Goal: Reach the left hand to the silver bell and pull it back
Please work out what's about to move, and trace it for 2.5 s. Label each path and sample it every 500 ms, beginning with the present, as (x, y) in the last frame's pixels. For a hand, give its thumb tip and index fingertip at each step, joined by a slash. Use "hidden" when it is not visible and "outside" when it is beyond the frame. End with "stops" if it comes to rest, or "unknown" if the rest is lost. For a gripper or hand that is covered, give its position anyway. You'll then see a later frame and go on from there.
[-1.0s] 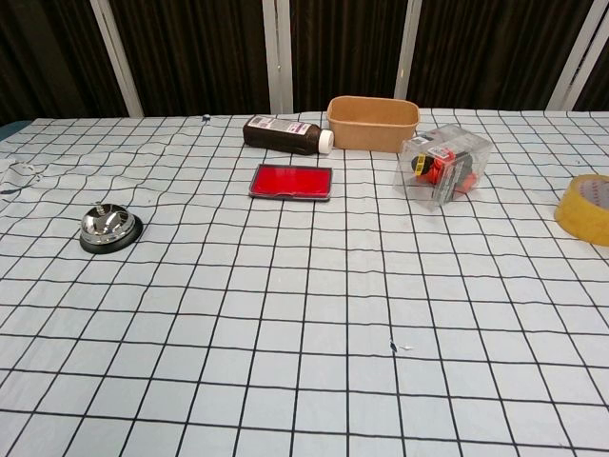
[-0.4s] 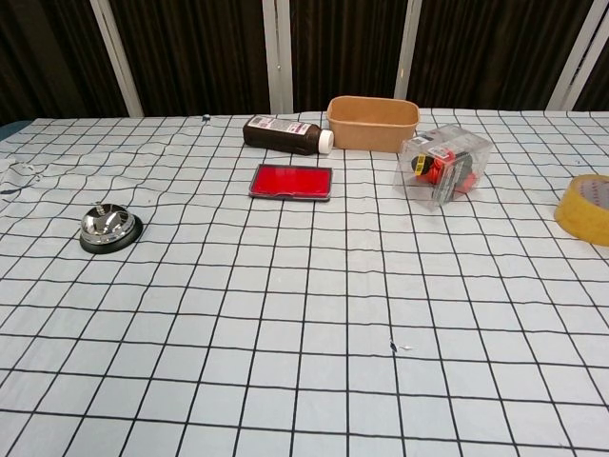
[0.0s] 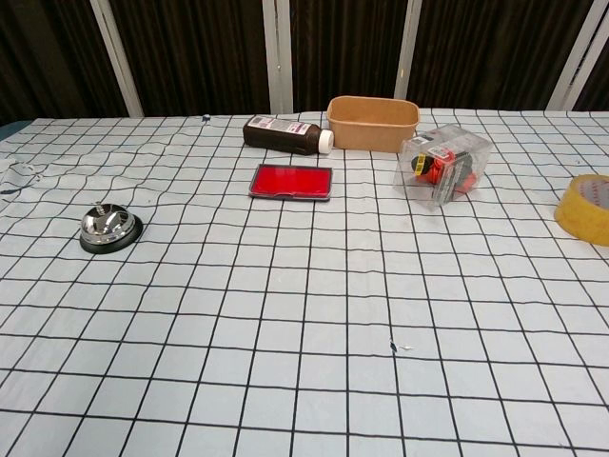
left robot hand: outside (2, 176)/(60, 140) (88, 211)/(134, 180) (102, 213)/(150, 181) (100, 186)/(148, 149) outside

